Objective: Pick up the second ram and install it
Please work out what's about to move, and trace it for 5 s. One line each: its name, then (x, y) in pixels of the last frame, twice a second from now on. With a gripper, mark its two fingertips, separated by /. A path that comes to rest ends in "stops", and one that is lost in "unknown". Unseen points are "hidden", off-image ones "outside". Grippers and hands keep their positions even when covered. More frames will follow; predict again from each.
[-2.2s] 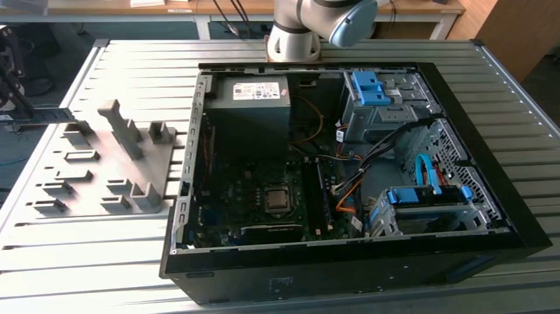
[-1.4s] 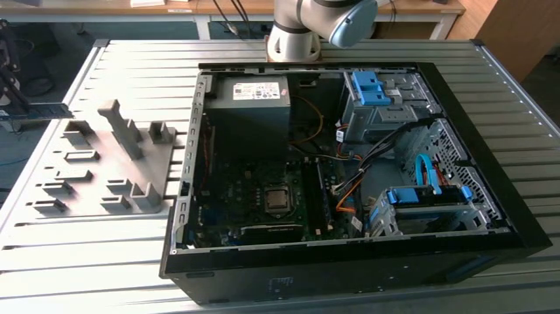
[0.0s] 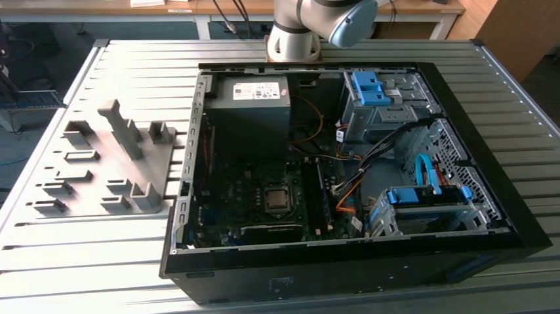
blue RAM stick: (2, 101) (2, 101) (4, 100) (11, 100) (24, 99) (38, 99) (51, 99) (61, 99) (71, 98) (81, 98) (91, 98)
gripper: (14, 102)/(13, 104) (13, 101)/(12, 103) (14, 101)/(13, 103) (25, 100)/(24, 102) (39, 100)/(38, 102) (50, 100)/(49, 102) (62, 99)/(61, 101) (73, 99)/(72, 101) (83, 99)/(82, 101) (93, 98)/(92, 100) (102, 98)/(101, 100)

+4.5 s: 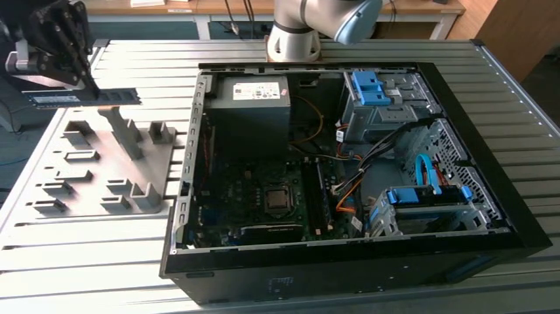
blue RAM stick: (81, 98) (91, 98) (100, 98) (110, 97) (119, 97) (128, 97) (135, 96) (143, 96) (150, 96) (156, 96) (163, 96)
gripper: (93, 98)/(92, 100) (102, 98)/(101, 100) (111, 98)/(110, 100) (120, 98)/(120, 100) (129, 97)/(128, 99) (137, 97)/(136, 99) (144, 97)/(143, 99) (150, 97)/(150, 99) (157, 97)/(156, 99) (164, 96)/(163, 98) (172, 96)/(171, 98)

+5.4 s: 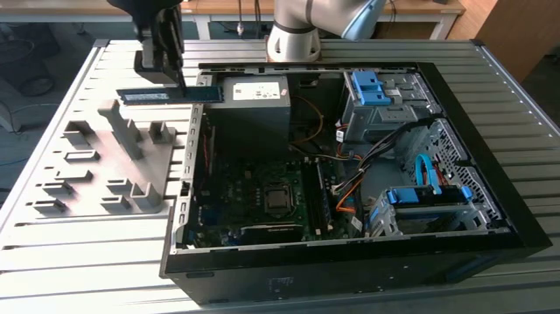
blue RAM stick: (170, 95) (179, 95) (188, 95) (197, 95) (205, 95) (213, 95) (221, 95) (228, 95) (235, 95) (243, 96) (252, 97)
gripper: (178, 96)/(178, 98) (187, 96)/(187, 98) (196, 96)/(195, 98) (205, 96)/(204, 98) (213, 96)/(212, 98) (221, 96)/(221, 98) (228, 95)/(228, 97) (235, 95)/(235, 97) (241, 95)/(241, 97) (250, 95)/(250, 97) (259, 96)/(259, 98)

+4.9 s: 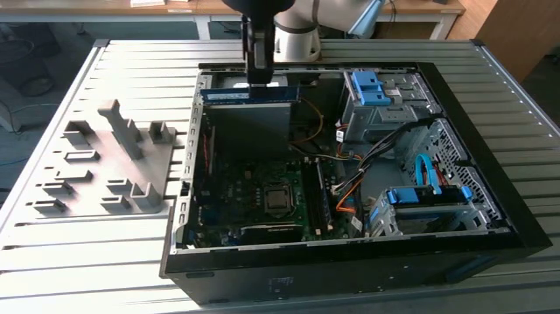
blue RAM stick: (250, 96) (259, 101) (268, 105) (279, 110) (288, 116) (293, 123) (297, 127) (302, 131) (306, 132) (311, 133) (314, 135)
gripper: (258, 96)/(258, 98) (265, 100)/(265, 102) (274, 106)/(274, 108) (288, 110)/(288, 112) (295, 116)/(295, 118) (300, 123)/(300, 125) (305, 127)/(305, 129) (309, 130)/(310, 132) (313, 132)/(314, 134) (317, 134)/(317, 135) (320, 135)/(320, 137)

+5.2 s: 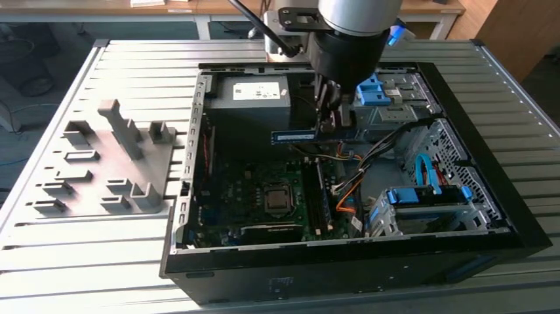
blue RAM stick: (315, 136) (319, 138) (322, 141) (323, 148) (324, 153) (321, 156) (319, 158) (316, 161) stops
gripper: (321, 136)/(322, 138) (325, 137)/(325, 139) (329, 139)/(329, 141) (331, 145)/(332, 147) (331, 153)/(331, 155) (324, 157)/(324, 159) (320, 161)/(320, 163) stops

